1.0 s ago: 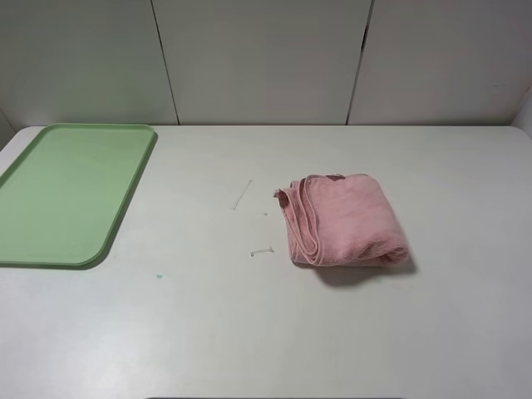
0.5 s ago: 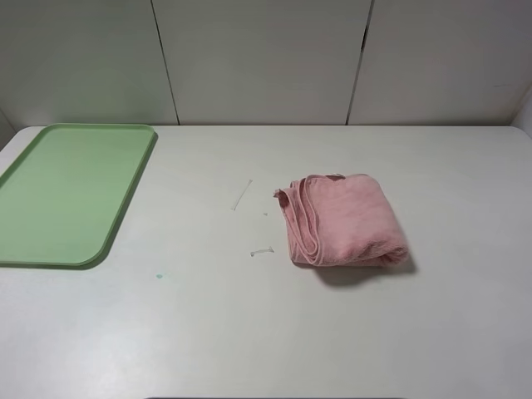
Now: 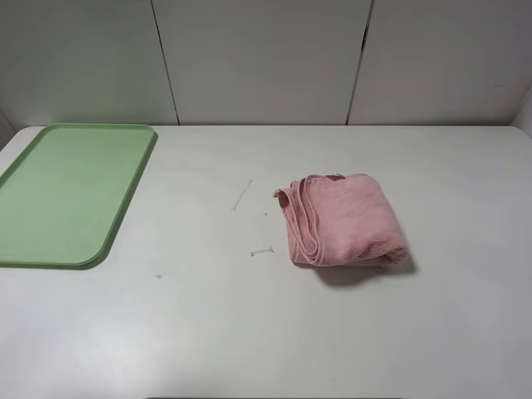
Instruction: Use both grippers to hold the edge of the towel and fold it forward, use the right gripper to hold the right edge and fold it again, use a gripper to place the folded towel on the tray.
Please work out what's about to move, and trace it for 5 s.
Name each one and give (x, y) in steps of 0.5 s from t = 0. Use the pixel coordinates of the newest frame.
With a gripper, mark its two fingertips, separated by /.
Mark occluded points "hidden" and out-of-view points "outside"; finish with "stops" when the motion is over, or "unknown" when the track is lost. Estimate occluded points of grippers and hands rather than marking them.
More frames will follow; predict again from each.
folded pink towel: (343, 221) (343, 221) (343, 221) (343, 221) (343, 221) (343, 221) (346, 221) (345, 220) (337, 224) (322, 228) (266, 204)
left gripper: outside (62, 178)/(113, 177) (156, 192)/(230, 192) (228, 209)/(299, 209) (263, 216)/(329, 215) (275, 227)/(338, 226) (287, 229)/(343, 227) (306, 228)/(324, 227) (303, 222)/(315, 221) (290, 211)/(303, 211) (246, 179)/(260, 180)

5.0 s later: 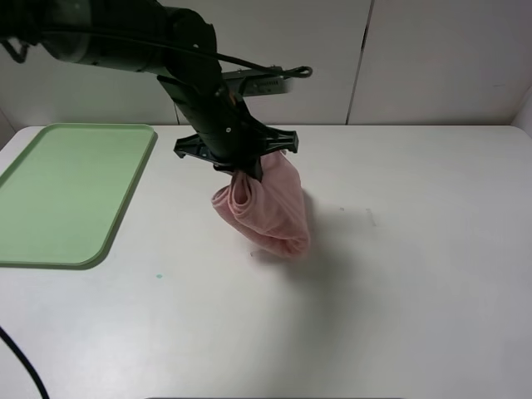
folded pink towel: (266, 204) (187, 183) (124, 164) (87, 166) (67, 180) (53, 197) stops
left gripper: (246, 179)/(260, 180) (164, 162)/(180, 164) (98, 145)/(115, 147) (59, 150)/(76, 152) (32, 163)/(61, 164) (3, 169)/(64, 168) (0, 163)/(48, 161) (0, 155)/(21, 155) outside outside outside

